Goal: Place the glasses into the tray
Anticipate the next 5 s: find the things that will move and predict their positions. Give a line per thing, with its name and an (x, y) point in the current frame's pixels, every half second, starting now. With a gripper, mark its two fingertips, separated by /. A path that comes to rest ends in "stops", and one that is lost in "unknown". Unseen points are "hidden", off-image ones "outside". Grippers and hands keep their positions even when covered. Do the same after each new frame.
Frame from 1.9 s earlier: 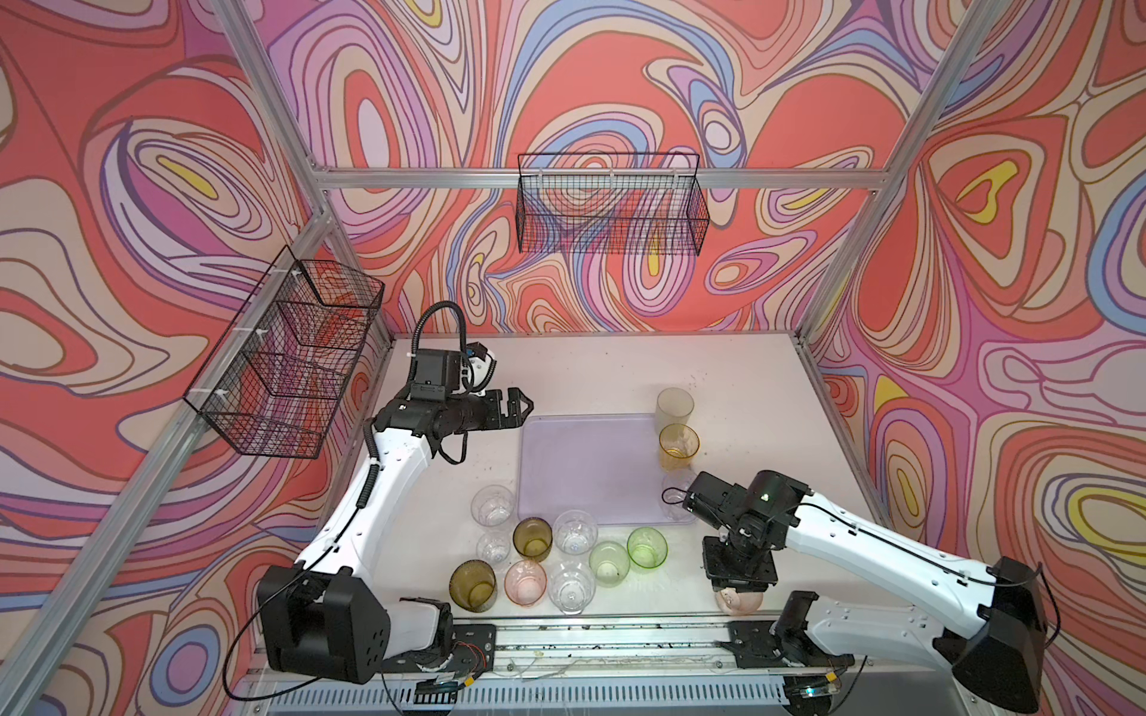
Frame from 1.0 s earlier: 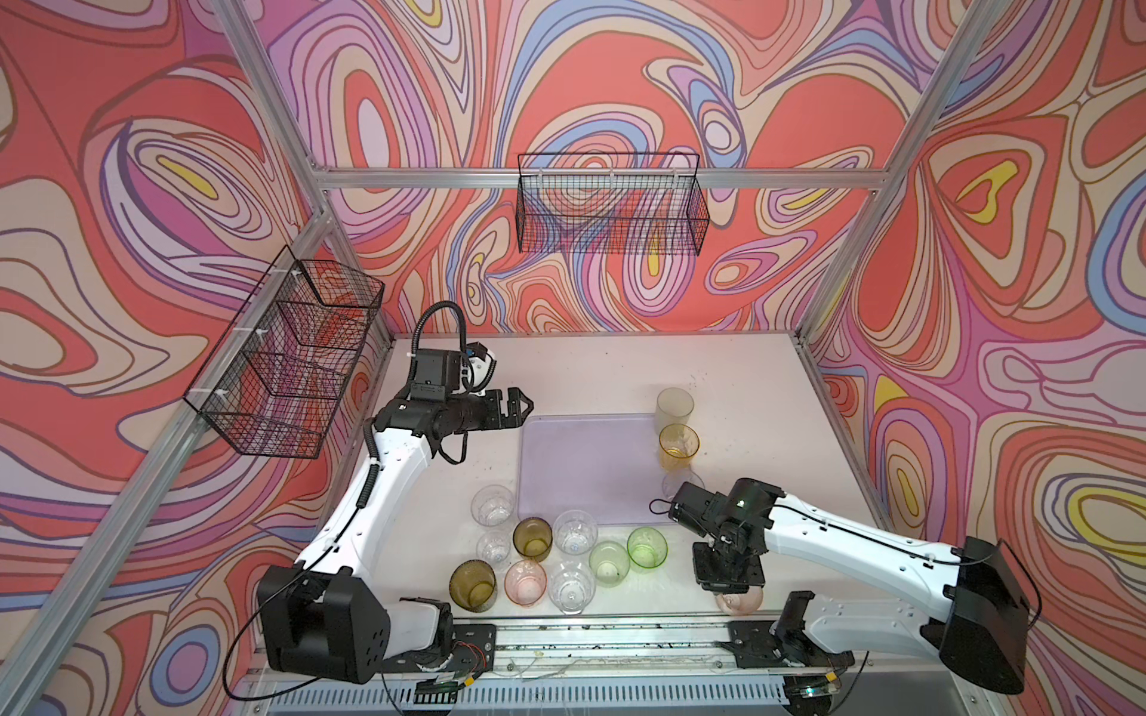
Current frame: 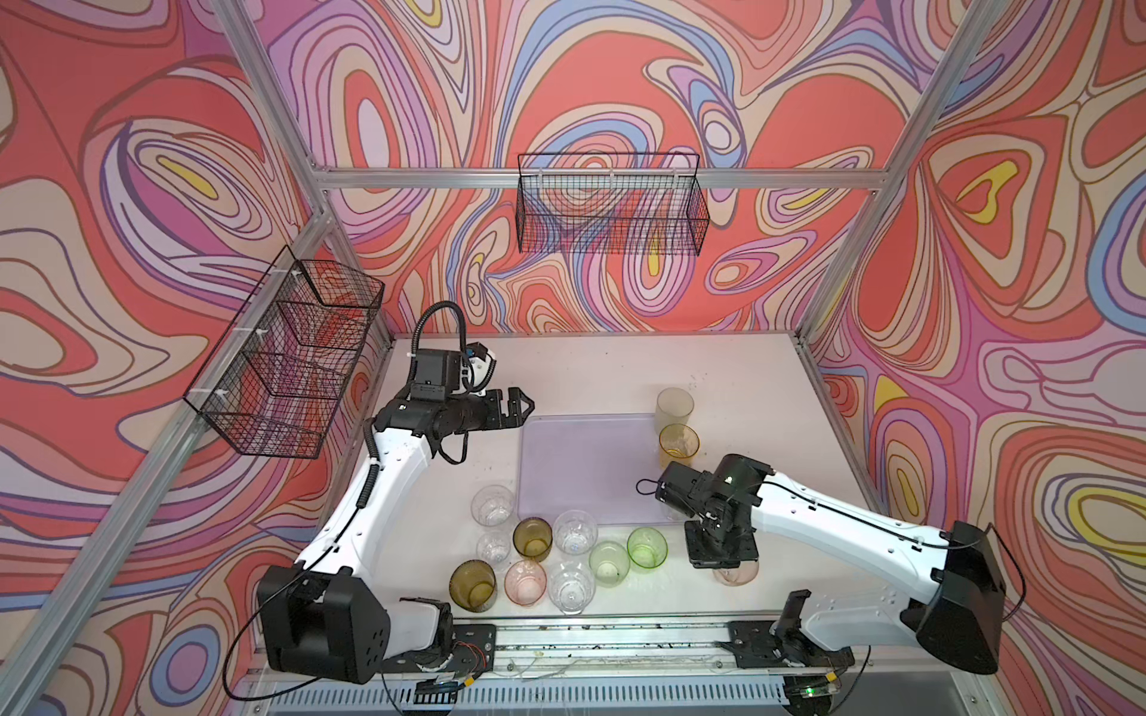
pink glass: (734, 564) (725, 523) (710, 475) (683, 439) (666, 431) (650, 423) (638, 417) stops
robot's right gripper: (715, 563)/(715, 563) (709, 529)/(709, 529) (692, 476)/(692, 476) (659, 441)/(659, 441) (635, 428)/(635, 428) (626, 421)/(626, 421) stops

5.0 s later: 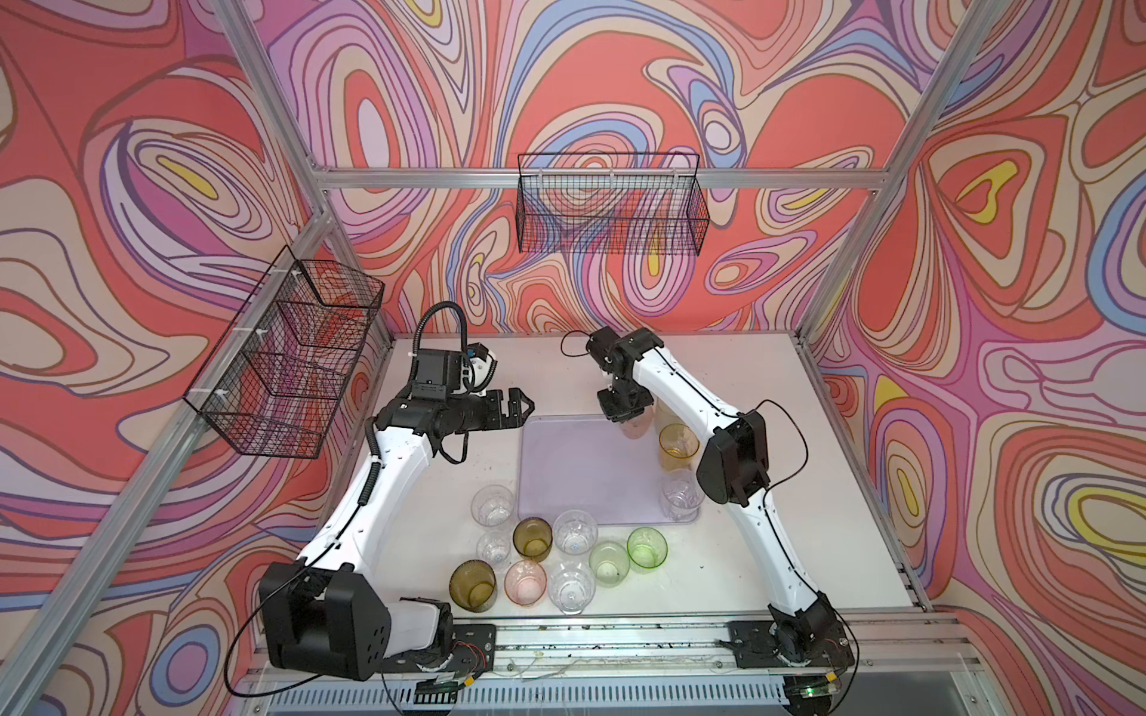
robot's right gripper: (621, 420)/(625, 419) (613, 407)/(626, 402) (611, 411)/(625, 406) (610, 441)/(624, 434) (600, 486)/(613, 477) (584, 514)/(597, 504) (583, 525)/(594, 516) (584, 527)/(593, 519) (587, 525)/(593, 520) (591, 521)/(592, 520) (595, 518)/(595, 518)

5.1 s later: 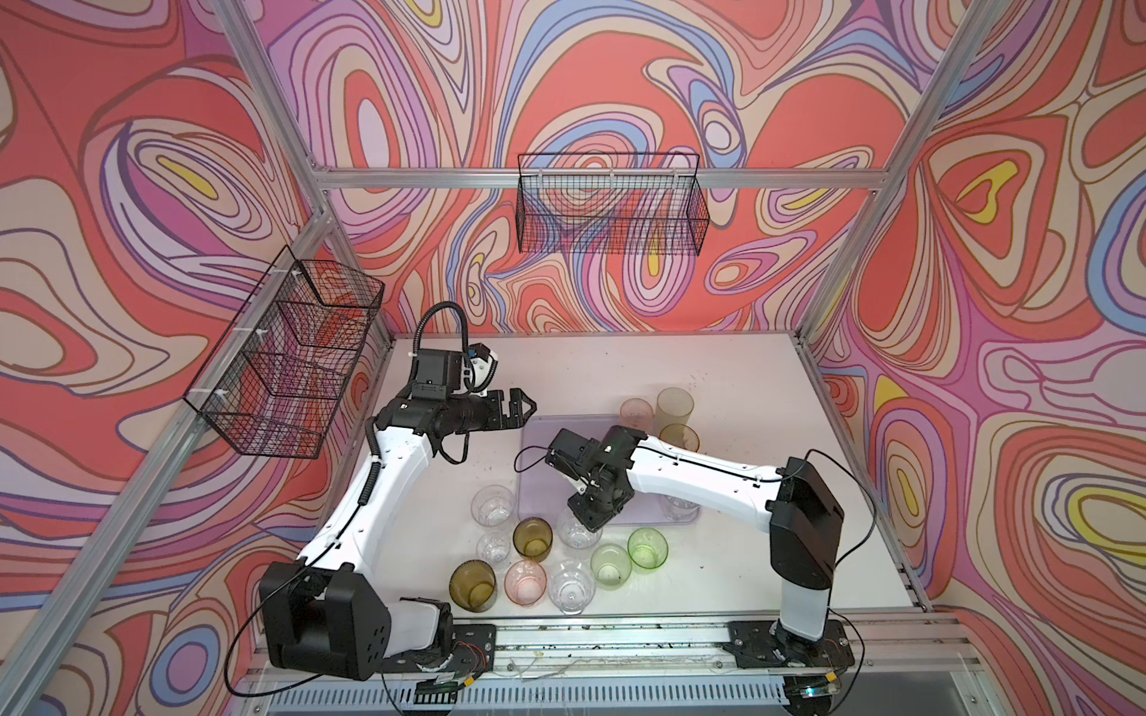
clear glass: (578, 528) (583, 515) (595, 495) (615, 473) (630, 457) stops
robot's right gripper: (595, 516)/(595, 516) (597, 505)/(597, 505) (612, 486)/(613, 486) (636, 464)/(636, 464) (650, 445)/(650, 445) (654, 445)/(655, 445) (655, 446)/(655, 446) (655, 445)/(655, 445) (653, 442)/(655, 441) (650, 436)/(654, 435) (650, 427)/(658, 425)

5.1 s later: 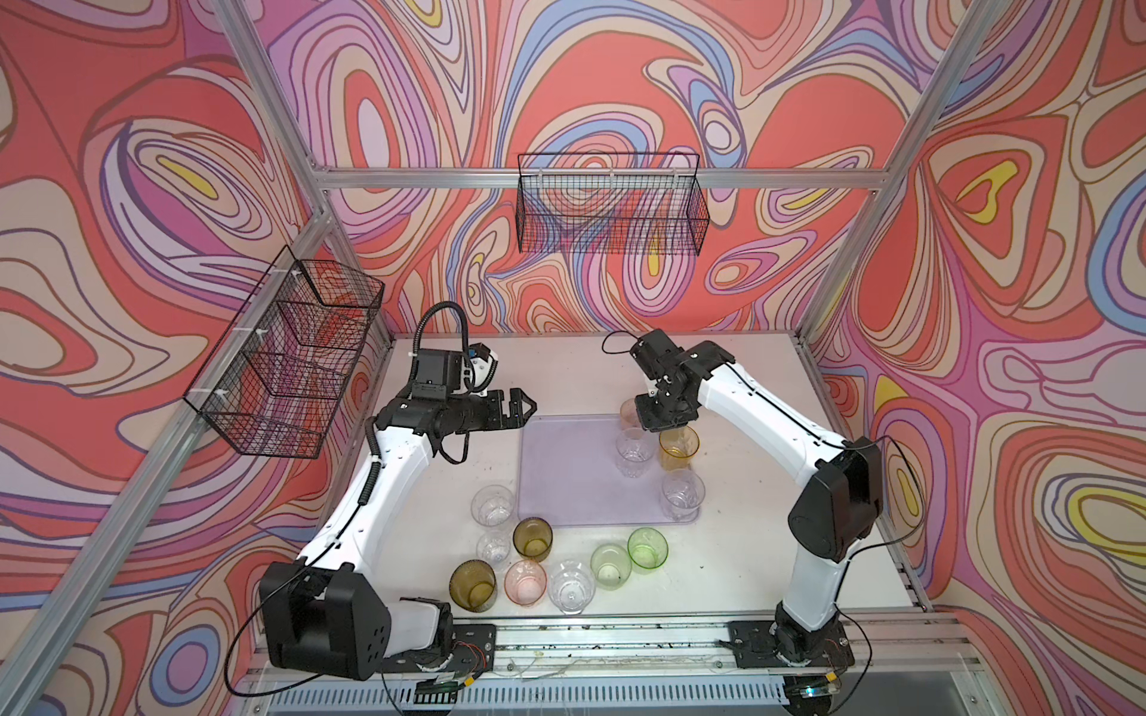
robot's right gripper: (650, 426)/(659, 424) (648, 433)/(659, 430) (644, 463)/(656, 456) (645, 502)/(658, 494) (640, 546)/(652, 535) (636, 566)/(647, 555) (636, 575)/(646, 566) (639, 575)/(647, 568) (642, 572)/(646, 568) (648, 566)/(648, 566) (644, 552)/(644, 552)

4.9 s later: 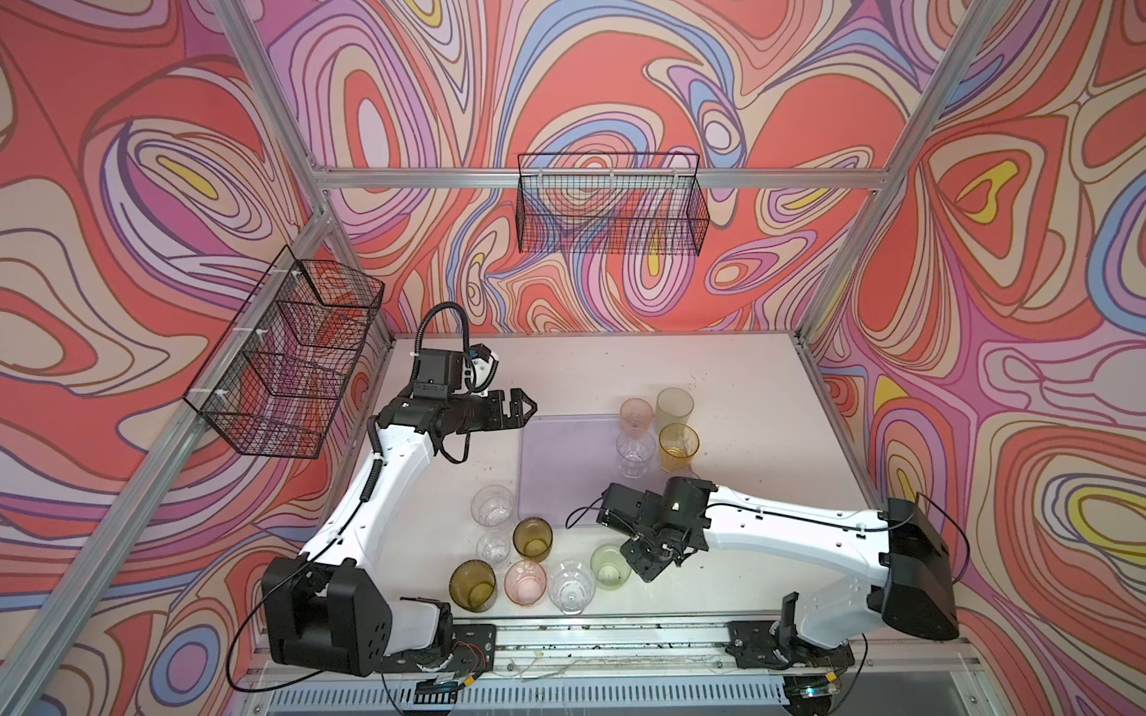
robot's left gripper: (498, 412)/(536, 408) (498, 412)/(536, 408) (498, 412)/(536, 408) (498, 412)/(536, 408) (498, 412)/(536, 408) (498, 412)/(536, 408) (498, 413)/(536, 408) (499, 413)/(536, 409) (493, 415)/(532, 409) (476, 417)/(519, 409) (457, 435)/(504, 419)
robot's right gripper: (646, 556)/(646, 556) (636, 538)/(636, 538) (629, 516)/(629, 516) (627, 499)/(627, 499) (623, 499)/(623, 499) (625, 500)/(625, 500) (626, 501)/(627, 500) (624, 505)/(633, 498) (614, 487)/(635, 474) (621, 449)/(646, 437) (620, 441)/(645, 430)

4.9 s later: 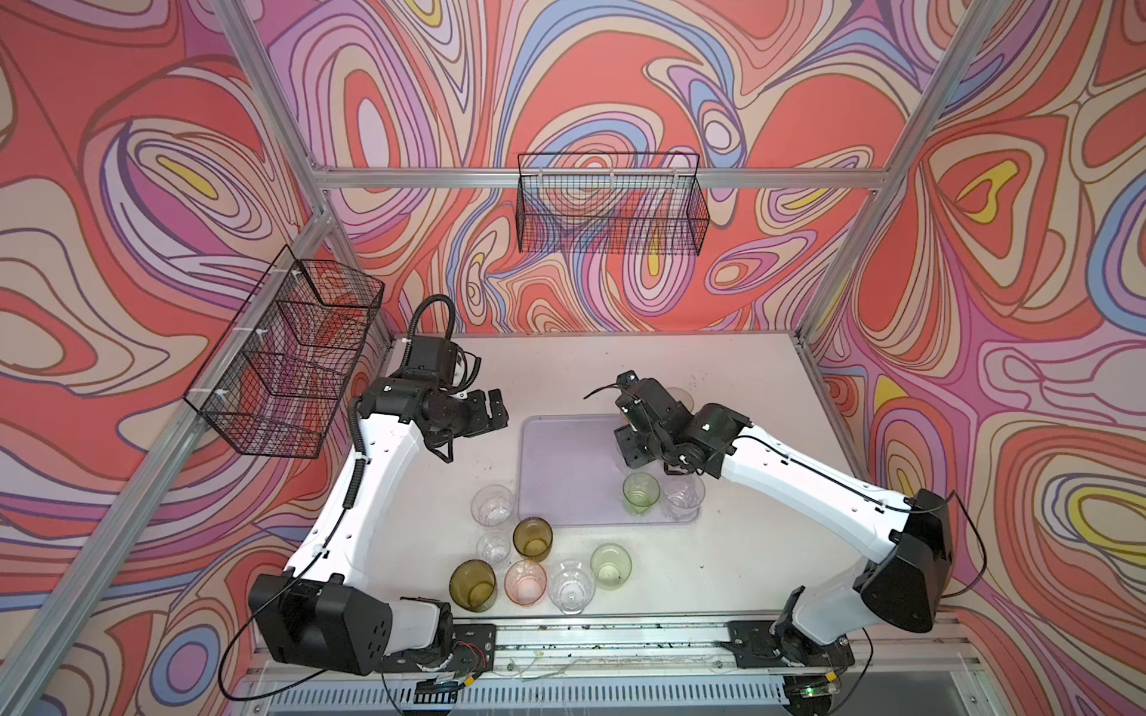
clear glass: (494, 507) (494, 507) (494, 507) (494, 507) (494, 507) (494, 507) (494, 505) (494, 499) (495, 474) (505, 450) (514, 439)
robot's left gripper: (461, 431)/(507, 417) (445, 462)/(491, 448) (445, 494)/(480, 483) (457, 503)/(480, 496) (464, 508)/(480, 502) (470, 513)/(482, 509) (474, 511)/(479, 509) (474, 509)/(475, 509) (473, 480)/(475, 479) (481, 450)/(482, 450) (506, 431)/(507, 431)
robot's right gripper: (621, 441)/(646, 430) (621, 443)/(645, 434) (624, 439)/(649, 431) (624, 440)/(649, 432) (625, 439)/(650, 431) (626, 439)/(651, 431) (626, 439)/(650, 432) (626, 439)/(649, 432) (630, 436)/(653, 428) (639, 430)/(666, 422) (642, 431)/(669, 424)

